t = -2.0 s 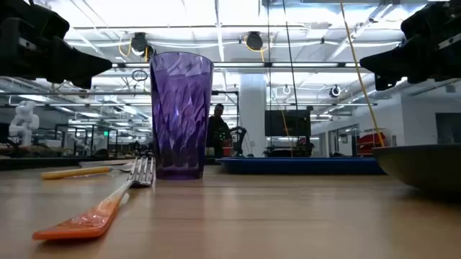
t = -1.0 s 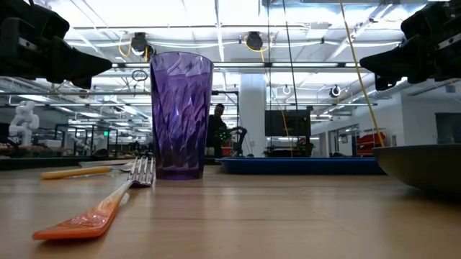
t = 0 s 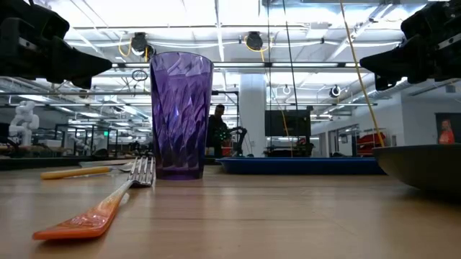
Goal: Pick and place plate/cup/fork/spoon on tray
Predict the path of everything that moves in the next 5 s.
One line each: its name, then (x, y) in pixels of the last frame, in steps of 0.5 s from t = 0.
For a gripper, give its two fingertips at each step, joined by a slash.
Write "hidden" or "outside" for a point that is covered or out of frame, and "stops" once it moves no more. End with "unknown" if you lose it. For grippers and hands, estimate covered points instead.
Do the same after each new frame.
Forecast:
left gripper: (112, 65)/(111, 63) (112, 65)/(111, 63) (112, 65)/(111, 63) (112, 64)/(111, 61) (112, 62)/(111, 59) (112, 60)/(112, 57) outside outside outside outside (193, 30)/(197, 1)
right gripper: (359, 63)/(360, 60) (359, 63)/(360, 60) (359, 63)/(360, 60) (359, 63)/(360, 60) (359, 63)/(360, 60) (359, 63)/(360, 60) (359, 61)/(360, 57) (359, 58)/(360, 55) (357, 54)/(358, 50) (356, 60)/(357, 56) (355, 68)/(356, 64)

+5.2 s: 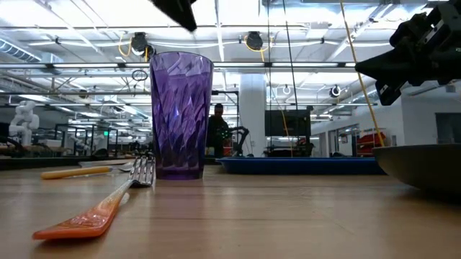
purple plastic cup: (181, 115) (182, 115) (193, 97) (217, 54) (241, 17) (261, 38) (270, 57) (270, 59) (269, 61) (267, 65) (261, 65)
left gripper: (193, 30)/(197, 1) (182, 55)/(185, 41) (183, 55)/(186, 49) (200, 24)/(202, 19) outside (254, 25)/(256, 20) (254, 30)/(257, 25) (252, 33)/(256, 28) (251, 35)/(255, 30) (253, 35)/(257, 30) (259, 25)/(264, 21)
right gripper: (354, 69)/(356, 65) (354, 70)/(355, 67) (354, 71)/(355, 68) (354, 72)/(355, 68) (353, 74)/(355, 70) outside (276, 20)/(274, 15) (274, 13)/(271, 9) (274, 16)/(268, 12) (275, 27)/(268, 22) (279, 35)/(275, 30)

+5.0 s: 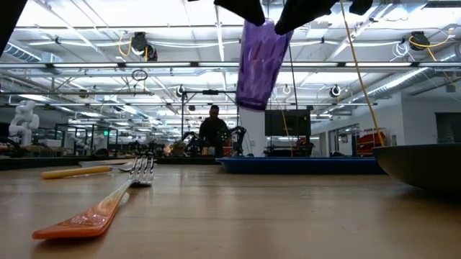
purple plastic cup: (261, 65) (268, 63) (291, 75) (314, 77) (339, 94) (347, 114) (355, 130) stops
left gripper: (259, 25)/(264, 21) (261, 17)/(272, 14) outside (212, 42)/(216, 38) (212, 65)/(216, 61) (213, 66)/(216, 62) (213, 67)/(216, 63) (214, 67)/(216, 63) (214, 66)/(217, 63) (216, 59)/(219, 56) (221, 42)/(223, 39)
right gripper: (279, 35)/(275, 30) (283, 35)/(279, 31) (300, 44)/(296, 40) (319, 49)/(316, 46) (336, 72)/(333, 70) (342, 92)/(339, 90) (346, 108)/(343, 106) (346, 104)/(343, 103) (345, 101)/(342, 100) (341, 82)/(338, 77) (331, 40)/(328, 26)

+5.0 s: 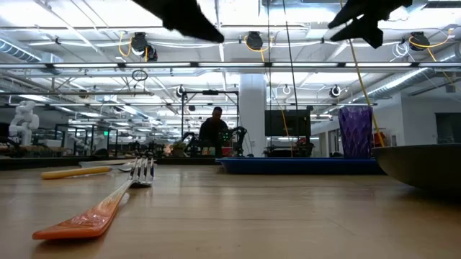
dark round plate: (443, 169) (443, 169) (443, 169) (442, 169) (428, 164) (384, 139) (326, 101) (321, 118) (330, 133) (334, 146) (334, 156)
left gripper: (221, 42)/(223, 39) outside outside outside outside outside (221, 17)/(224, 13) (223, 30)/(225, 26) (223, 28)/(226, 24) (221, 31)/(224, 27) (220, 34)/(222, 30)
right gripper: (331, 40)/(328, 26) (336, 35)/(346, 9) (368, 96)/(354, 91) (390, 142)/(370, 142) (390, 148)/(377, 146) (358, 116)/(350, 114) (312, 73)/(308, 70) (323, 95)/(320, 93) (326, 110)/(323, 108) (324, 117)/(321, 115) (322, 126)/(319, 124)

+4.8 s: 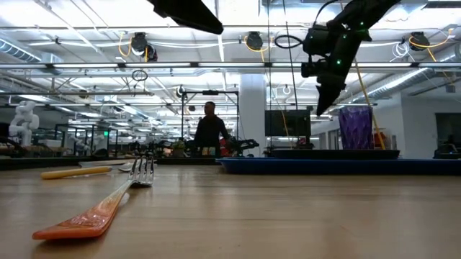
left gripper: (220, 34)/(223, 30) (219, 35)/(222, 31) (219, 33)/(222, 29) (219, 29)/(222, 25) (220, 26)/(222, 21) (220, 19)/(223, 14) outside (156, 89)/(169, 70) (195, 75)/(209, 61) (192, 96)/(210, 86) (192, 110)/(220, 94)
right gripper: (320, 116)/(317, 114) (326, 141)/(323, 139) (332, 148)/(329, 146) (338, 143)/(335, 142) (345, 139)/(342, 137) (341, 114)/(338, 112) (334, 89)/(331, 86) (321, 76)/(318, 72) stops

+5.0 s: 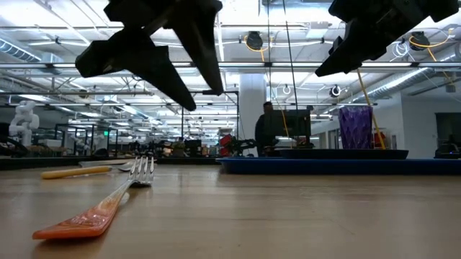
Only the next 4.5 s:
orange-handled fork: (108, 204) (108, 204) (108, 204) (110, 203) (103, 202) (95, 190) (94, 187) (94, 187) (121, 144) (210, 101)
left gripper: (192, 110)/(220, 94) (124, 127)/(162, 114) (107, 171)/(149, 162) (116, 189)/(156, 184) (127, 187)/(150, 188) (145, 184)/(155, 186) (141, 183)/(158, 185) (144, 184)/(154, 185) (173, 146)/(178, 149) (229, 102)/(234, 102)
right gripper: (318, 76)/(315, 72) (318, 78)/(316, 73) (324, 84)/(321, 81) (327, 88)/(324, 85) (328, 89)/(325, 85) (328, 89)/(325, 86) (331, 93)/(328, 89) (332, 94)/(329, 90) (344, 77)/(340, 73) (341, 59)/(337, 56)

